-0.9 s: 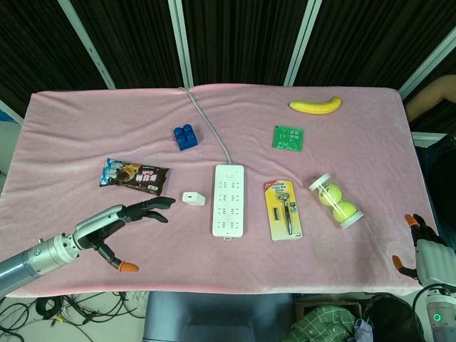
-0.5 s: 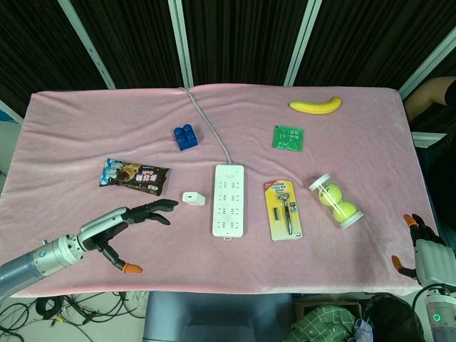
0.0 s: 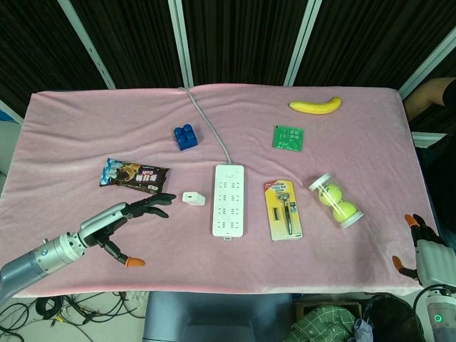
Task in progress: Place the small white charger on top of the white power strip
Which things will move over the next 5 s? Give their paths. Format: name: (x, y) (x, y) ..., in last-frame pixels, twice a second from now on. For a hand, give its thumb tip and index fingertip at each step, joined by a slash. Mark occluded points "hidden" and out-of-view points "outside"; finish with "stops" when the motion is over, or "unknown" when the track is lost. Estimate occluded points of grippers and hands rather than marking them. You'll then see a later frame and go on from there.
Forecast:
small white charger: (194, 199) (194, 199) (194, 199) (194, 199) (194, 199) (194, 199) (194, 199) (193, 198) (193, 195) (197, 189) (206, 187)
left robot hand: (145, 263)/(176, 197) (150, 238)/(170, 180) (160, 216)/(174, 174) (173, 203)/(182, 174) (184, 205)/(192, 180) (187, 206)/(194, 186) (192, 206)/(197, 189) (196, 205)/(199, 191) (196, 201)/(197, 188) (200, 196)/(202, 183) (207, 195)/(214, 181)

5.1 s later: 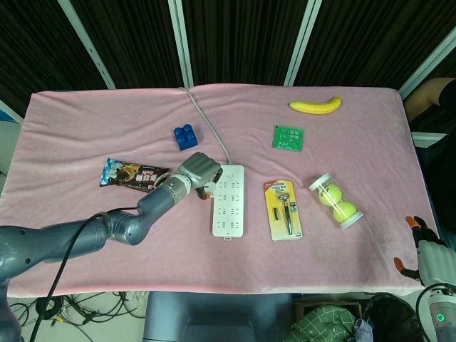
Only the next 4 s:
small white charger: (208, 187) (212, 188) (218, 190) (220, 193) stops
left robot hand: (209, 196)/(215, 182) (212, 197)/(219, 182) (220, 197)/(226, 185) (222, 200)/(229, 187) (223, 201)/(230, 188) (224, 203)/(231, 189) (227, 203)/(237, 186) (216, 201)/(239, 163) (182, 195)/(202, 152)

